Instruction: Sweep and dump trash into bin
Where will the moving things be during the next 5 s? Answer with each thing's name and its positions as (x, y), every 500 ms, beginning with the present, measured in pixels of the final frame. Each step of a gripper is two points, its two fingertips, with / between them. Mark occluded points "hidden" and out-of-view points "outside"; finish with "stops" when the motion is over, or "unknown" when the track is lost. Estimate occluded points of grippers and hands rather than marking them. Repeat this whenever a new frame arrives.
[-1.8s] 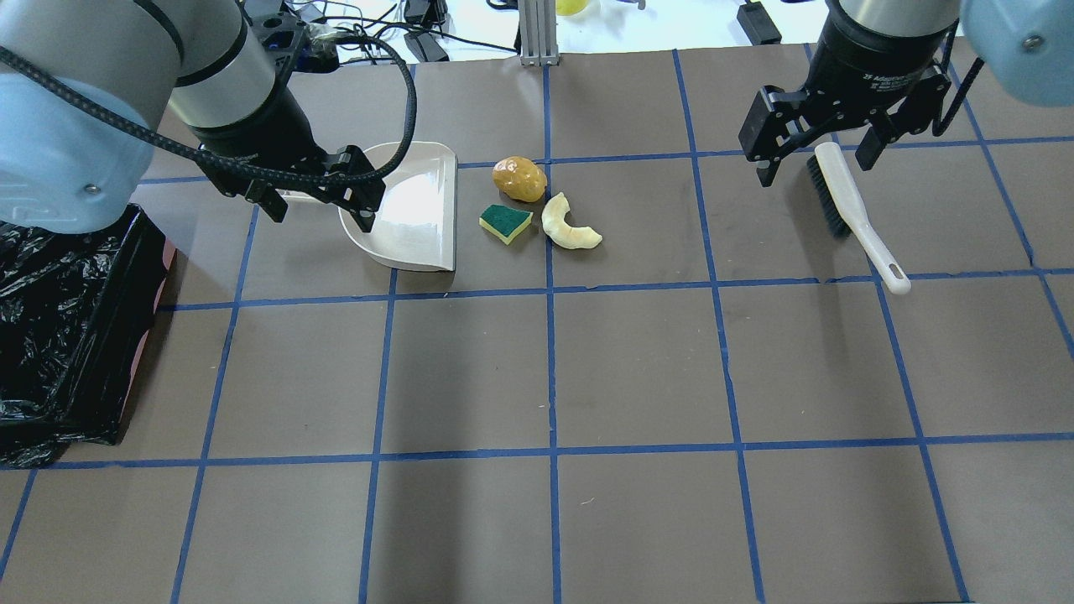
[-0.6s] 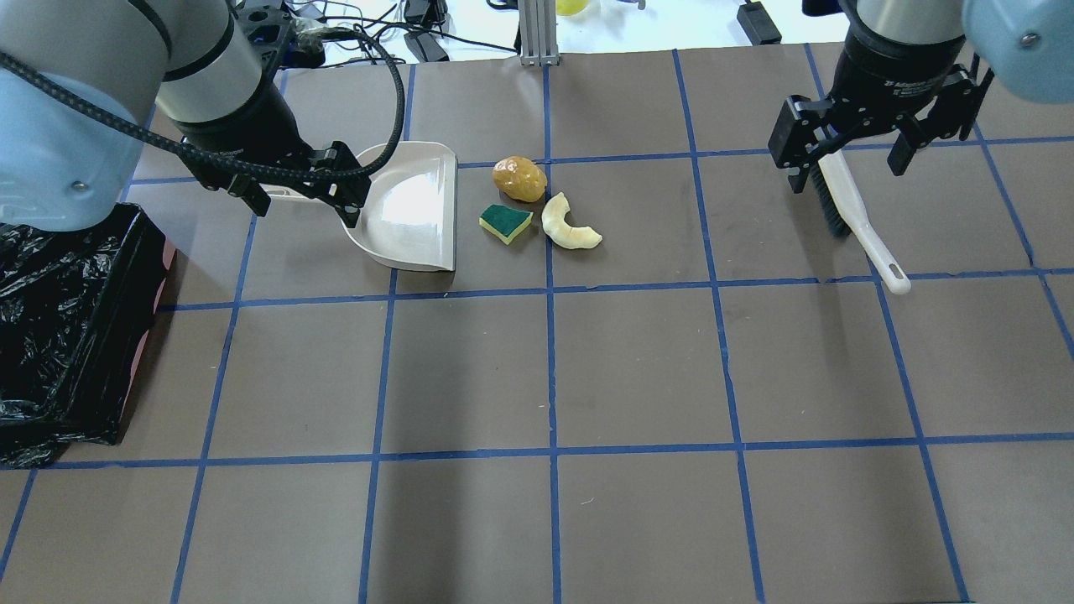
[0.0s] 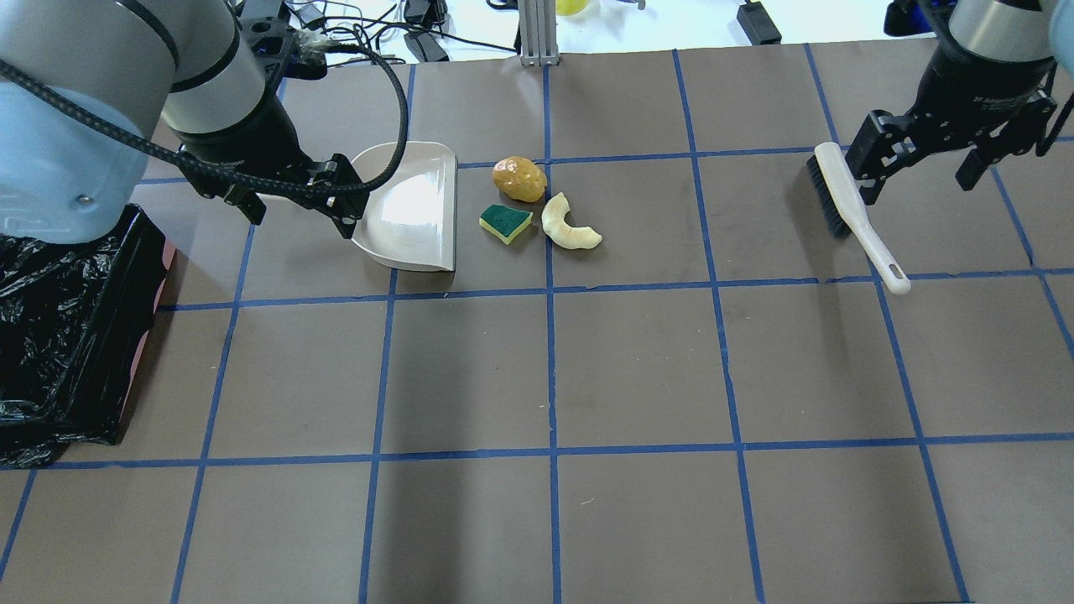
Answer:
robot's left gripper: (266, 221)/(349, 232) (272, 244)/(353, 256) (244, 226)/(312, 248) (249, 175)/(292, 215) (268, 170)/(283, 220) (294, 175)/(290, 226) (302, 170)/(299, 220) (294, 181)/(288, 229) (290, 189)/(285, 233) (293, 185)/(288, 229) (294, 191)/(291, 219)
robot's right gripper: (867, 199)/(957, 186) (904, 206)/(993, 194) (938, 221)/(1020, 204) (933, 236)/(1005, 214) (897, 250)/(961, 233) (877, 267)/(937, 255) (863, 274)/(920, 265) (864, 261)/(920, 256) (859, 262)/(909, 258) (854, 262)/(893, 258) (859, 263)/(888, 260)

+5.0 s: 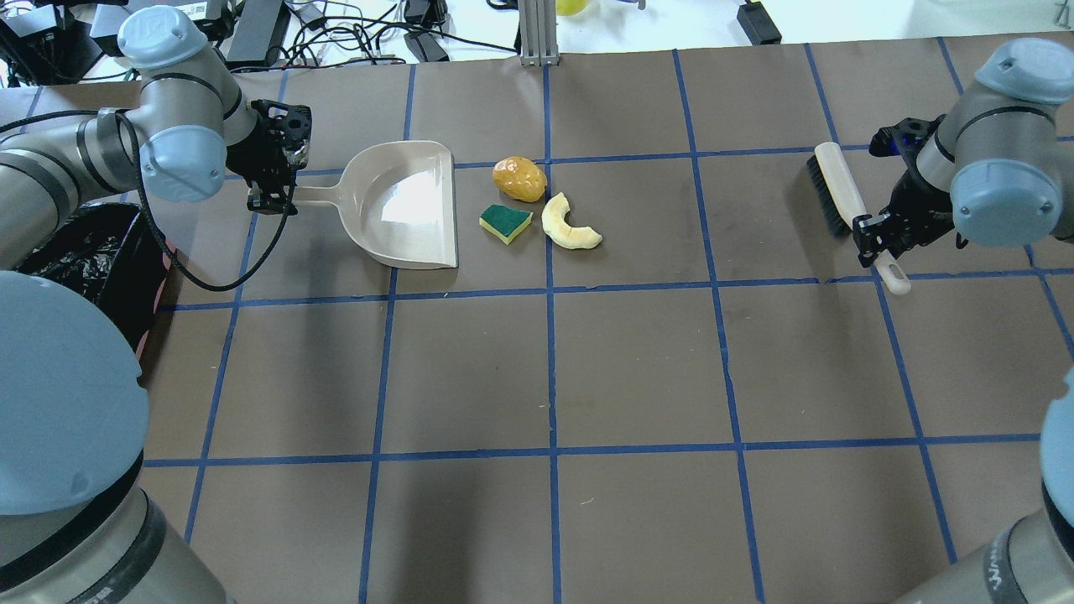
white hand brush with black bristles: (851, 208) (841, 196) (804, 188) (717, 194) (655, 212) (629, 219) (602, 225) (562, 220) (516, 217) (478, 228) (441, 239)
green and yellow sponge: (505, 223) (505, 223) (505, 223) (505, 223) (505, 223) (505, 223) (505, 223) (493, 217) (470, 210) hidden hidden
orange-brown potato: (519, 178) (519, 178) (519, 178) (519, 178) (519, 178) (519, 178) (519, 178) (508, 169) (493, 158) stops
robot's right gripper: (859, 263)/(888, 260) (868, 256)/(885, 254) (810, 237)/(828, 237) (710, 245)/(728, 247) (642, 265)/(660, 267) (607, 274)/(625, 277) (592, 279)/(610, 281) (544, 270)/(561, 273) (496, 265)/(513, 269) (450, 282)/(467, 286) (396, 290)/(413, 294)

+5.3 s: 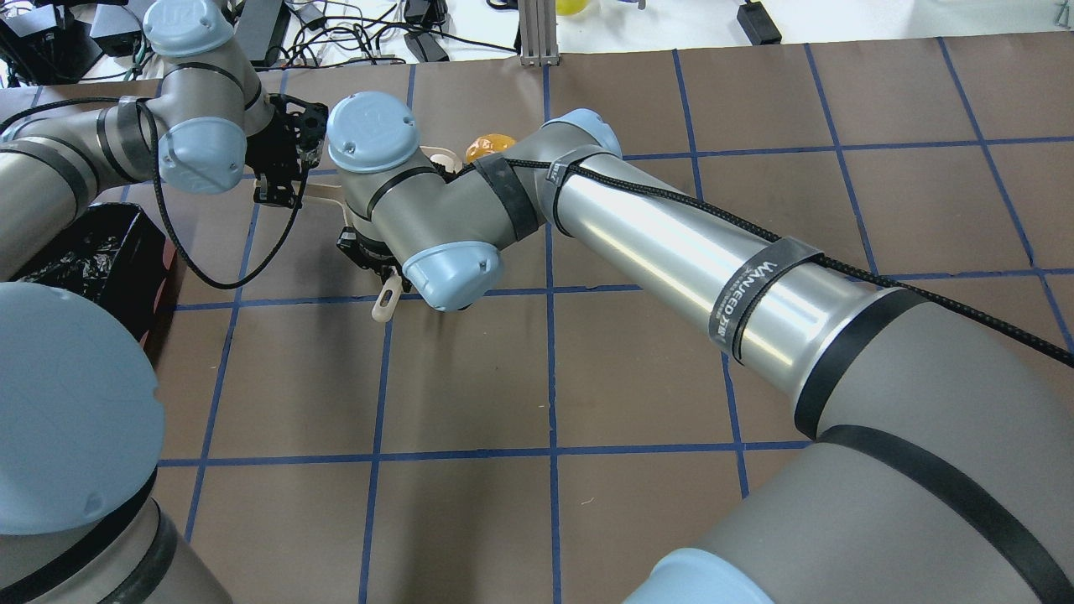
beige dustpan: (394, 210) (394, 210) (394, 210) (394, 210) (394, 210) (394, 210) (394, 210) (394, 210) (394, 210) (394, 206) (393, 167)
white hand brush with black bristles: (420, 245) (474, 208) (528, 171) (542, 158) (544, 152) (536, 152) (502, 169) (464, 189) (460, 190) (530, 146) (675, 114)
green and yellow sponge: hidden hidden (378, 216) (378, 216) (378, 216) (378, 216) (378, 216) (379, 218) (379, 218) (379, 215) (381, 183)
orange-brown potato: (492, 156) (492, 156) (492, 156) (492, 156) (492, 156) (487, 159) (471, 170) (428, 173) hidden (421, 168) (418, 125)
pale yellow curved peel: hidden hidden (421, 220) (421, 220) (421, 220) (421, 220) (420, 220) (418, 225) (418, 224) (420, 219) (423, 180)
robot's right gripper: (391, 281)/(408, 287) (441, 246)/(459, 251) (523, 215)/(542, 216) (552, 213)/(569, 211) (552, 205)/(568, 202) (542, 198)/(558, 195) (506, 216)/(522, 212) (467, 240)/(483, 237) (463, 242)/(479, 239) (535, 196)/(552, 193) (685, 169)/(704, 166)

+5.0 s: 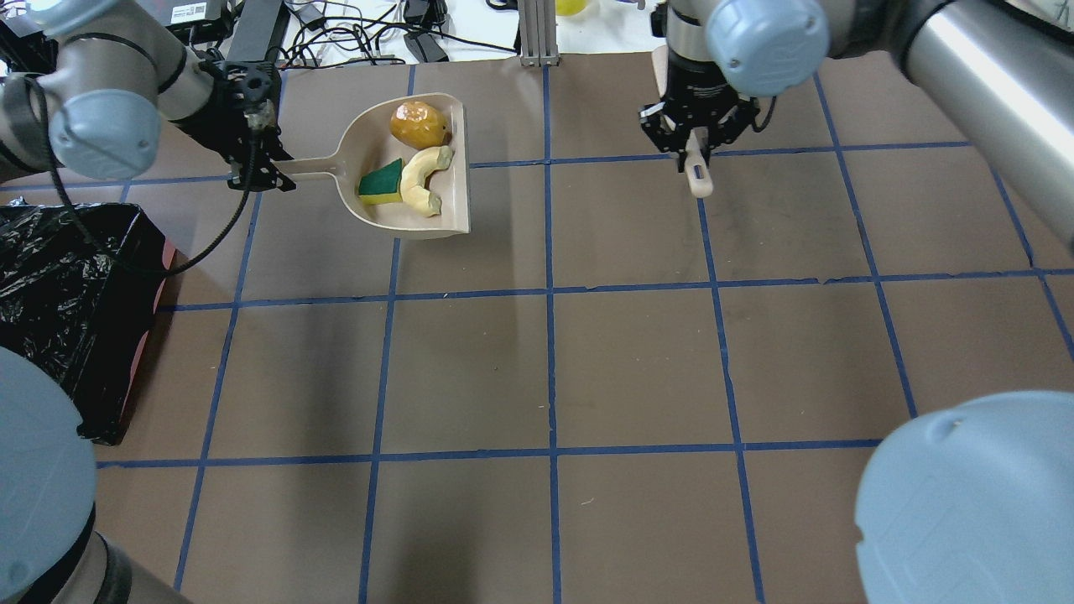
beige dustpan: (393, 166) (265, 148) (112, 184) (6, 257) hidden hidden hidden (3, 192) (93, 175) (269, 191) (372, 206)
white hand brush with black bristles: (676, 114) (800, 130) (842, 159) (846, 177) (844, 188) (847, 190) stops
green and yellow sponge: (381, 183) (256, 172) (138, 185) hidden hidden hidden hidden (13, 349) (13, 349) (13, 349) hidden
orange-brown potato: (418, 124) (280, 108) (125, 142) (7, 208) hidden (91, 267) (105, 266) (107, 275) stops
pale yellow curved peel: (423, 180) (300, 154) (143, 189) (14, 264) hidden (40, 322) (87, 320) stops
robot's left gripper: (291, 171)/(290, 190) (181, 170)/(178, 190) outside outside outside outside outside outside outside (182, 131)/(169, 149) (277, 179)/(272, 196)
robot's right gripper: (687, 169)/(706, 166) (826, 183)/(845, 182) (847, 217)/(865, 216) (851, 230)/(869, 230) (851, 242)/(868, 241) (855, 242)/(872, 241) (858, 244)/(875, 244) (856, 248)/(875, 247) (852, 247)/(880, 246) (856, 224)/(917, 220) (895, 182)/(971, 175)

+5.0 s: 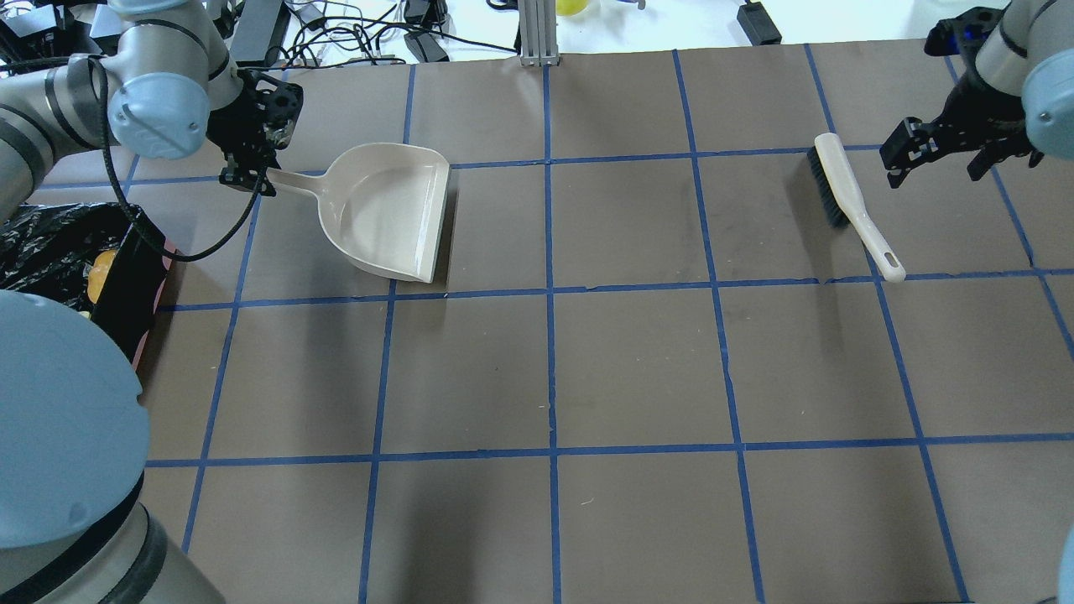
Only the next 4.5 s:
robot's left gripper: (278, 179)/(272, 196) (296, 181)/(292, 198) (291, 185)/(287, 202) (289, 189)/(284, 206) (291, 178)/(283, 216) (252, 151)/(258, 200) (182, 138)/(217, 187) (157, 187)/(221, 218) (215, 226)/(299, 232) (225, 224)/(312, 227)
robot's right gripper: (896, 182)/(971, 175) (943, 161)/(1035, 151) (895, 150)/(986, 144) (803, 164)/(891, 148) (802, 166)/(891, 148) (805, 166)/(895, 147) (805, 167)/(895, 148) (806, 170)/(897, 154) (788, 180)/(878, 167) (771, 192)/(861, 186)

